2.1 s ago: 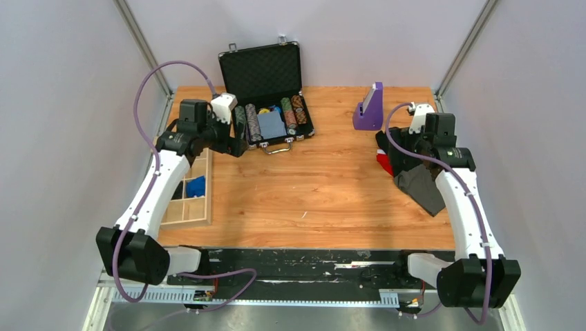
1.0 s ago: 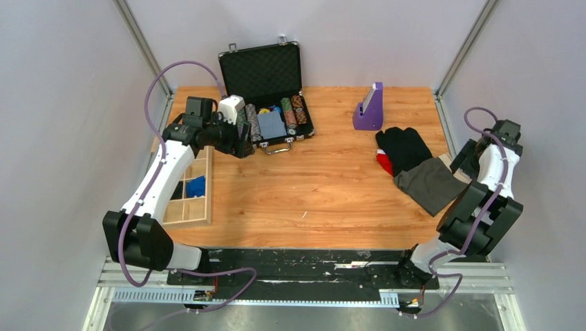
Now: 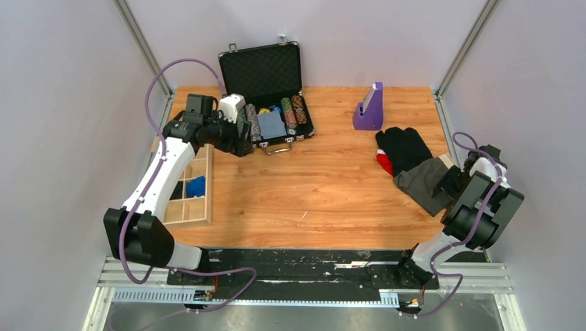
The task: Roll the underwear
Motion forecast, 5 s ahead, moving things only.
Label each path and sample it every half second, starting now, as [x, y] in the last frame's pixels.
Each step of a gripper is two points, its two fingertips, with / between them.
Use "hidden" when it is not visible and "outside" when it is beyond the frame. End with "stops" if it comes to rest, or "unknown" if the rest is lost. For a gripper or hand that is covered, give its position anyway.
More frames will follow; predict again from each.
grey underwear with beige waistband: [430, 183] [430, 183] [430, 183] [430, 181] [355, 182] [337, 186] stops
robot's left gripper: [234, 143]/[253, 150] [234, 143]/[254, 150] [234, 143]/[254, 150] [236, 142]/[255, 150] [228, 137]/[249, 145] [224, 137]/[245, 147] [271, 150]/[281, 169] [277, 156]/[288, 170] [285, 160]/[295, 174] [309, 162]/[315, 179] [314, 177]/[313, 193]
robot's right gripper: [434, 196]/[446, 206] [434, 199]/[444, 207] [440, 205]/[442, 206] [430, 150]/[431, 150] [337, 154]/[338, 154] [327, 138]/[338, 132] [371, 182]/[385, 172] [380, 179]/[389, 172] [383, 186]/[389, 180] [382, 184]/[383, 183] [381, 184]/[381, 183]

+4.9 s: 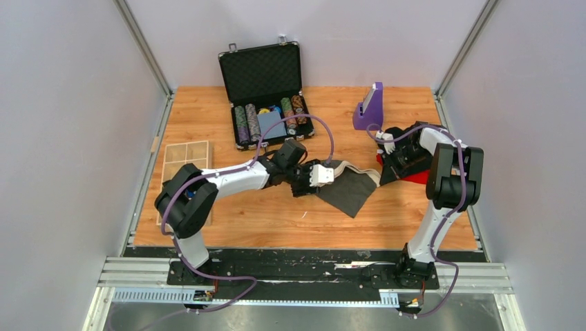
grey underwear with beige waistband: [337, 186] [337, 186] [337, 186] [337, 185] [337, 184] [337, 184] [339, 182] [339, 182] [339, 182] [339, 180] [336, 172]
robot's left gripper: [314, 178]/[314, 193] [317, 176]/[315, 190] [320, 172]/[317, 189] [323, 166]/[322, 178] [323, 163]/[321, 177] [314, 164]/[308, 177] [325, 163]/[320, 174] [324, 151]/[319, 164] [325, 164]/[316, 175] [325, 168]/[325, 168] [307, 138]/[307, 138]
robot's right gripper: [381, 184]/[381, 183] [381, 183]/[381, 183] [380, 183]/[381, 183] [380, 184]/[381, 183] [380, 184]/[381, 183] [381, 182]/[381, 181] [381, 181]/[381, 181] [381, 181]/[381, 181] [380, 181]/[381, 181] [380, 180]/[381, 179] [386, 155]/[386, 154]

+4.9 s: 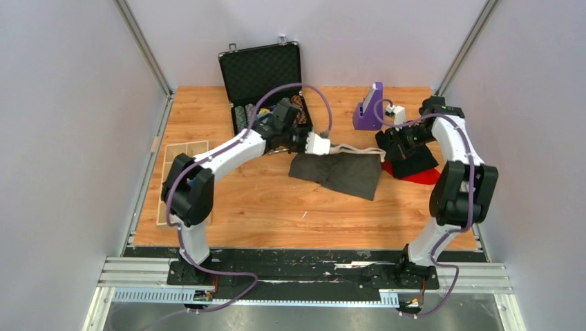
grey underwear with beige waistband: [339, 170] [320, 180] [308, 201] [313, 198] [312, 189] [310, 187] stops
robot's left gripper: [311, 145]/[311, 145] [282, 138]/[282, 138] [271, 170]/[271, 170] [274, 173]/[274, 173] [275, 163]/[275, 163] [271, 164]/[271, 164] [270, 162]/[270, 162] [270, 164]/[270, 164] stops
robot's right gripper: [385, 159]/[386, 158] [362, 162]/[363, 161] [360, 189]/[360, 188] [348, 172]/[348, 172] [345, 166]/[348, 164] [348, 145]/[354, 138] [314, 183]/[316, 179] [271, 213]/[273, 205] [261, 214]/[262, 204] [261, 217]/[262, 208] [258, 219]/[259, 210]

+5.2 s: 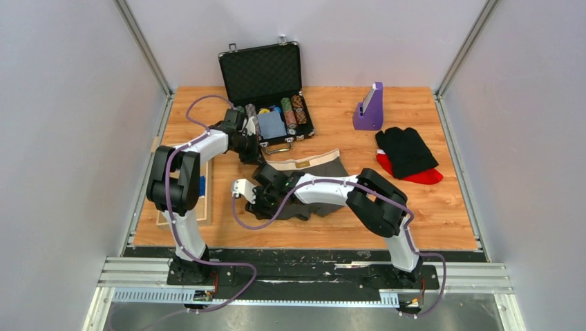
robot's left gripper: [266, 164]/[266, 164] [265, 163]/[265, 163] [269, 149]/[269, 149] [293, 148]/[293, 148] [305, 152]/[305, 152] [309, 158]/[309, 158] [314, 159]/[314, 159] [318, 153]/[330, 153] [294, 139]/[309, 142] [274, 179]/[284, 186] [307, 198]/[311, 209]
robot's right gripper: [258, 218]/[259, 211] [259, 212]/[260, 211] [270, 195]/[271, 194] [296, 200]/[296, 199] [314, 204]/[314, 203] [318, 207]/[318, 206] [321, 208]/[322, 207] [328, 212]/[331, 206] [338, 176]/[348, 169] [328, 164]/[340, 161] [332, 164]/[335, 164]

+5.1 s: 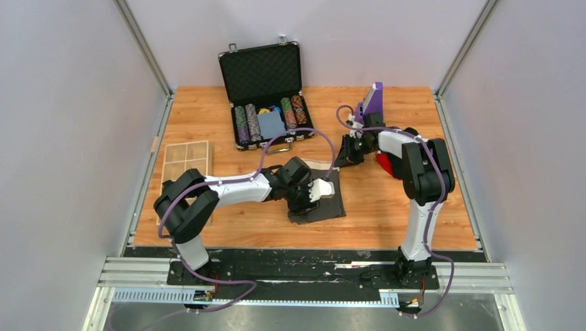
robot's left gripper: [307, 204]/[309, 214] [297, 186]/[293, 198] [294, 166]/[297, 178] [288, 191]/[288, 191] [282, 187]/[282, 187] [284, 166]/[284, 166] [278, 152]/[284, 162] [284, 202]/[281, 217] [283, 208]/[279, 220] [284, 213]/[279, 223] [285, 212]/[282, 218]
robot's right gripper: [335, 165]/[337, 165] [339, 177]/[349, 182] [346, 150]/[352, 145] [319, 163]/[320, 159] [321, 160]/[322, 158] [333, 174]/[335, 172] [336, 165]/[342, 155] [339, 219]/[338, 200] [337, 217]/[336, 200] [339, 221]/[337, 204] [336, 214]/[335, 204]

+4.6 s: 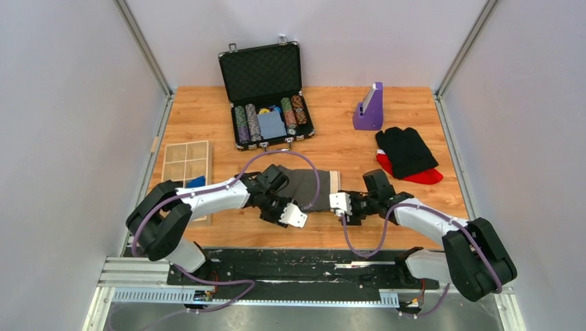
robot's left gripper: [284, 213]/[280, 222] [285, 212]/[282, 217] [283, 209]/[283, 209] [279, 204]/[279, 204] [282, 198]/[282, 198] [278, 183]/[278, 183] [276, 198]/[276, 198] [278, 195]/[278, 195] [274, 185]/[274, 185] [271, 185]/[271, 185] [270, 191]/[270, 191]
robot's right gripper: [338, 220]/[337, 204] [336, 213]/[336, 205] [337, 207]/[337, 205] [337, 209]/[337, 207] [336, 198]/[336, 196] [335, 181]/[335, 180] [338, 197]/[338, 196] [338, 201]/[338, 199] [333, 183]/[333, 182] [334, 190]/[334, 189] [330, 188]/[330, 187]

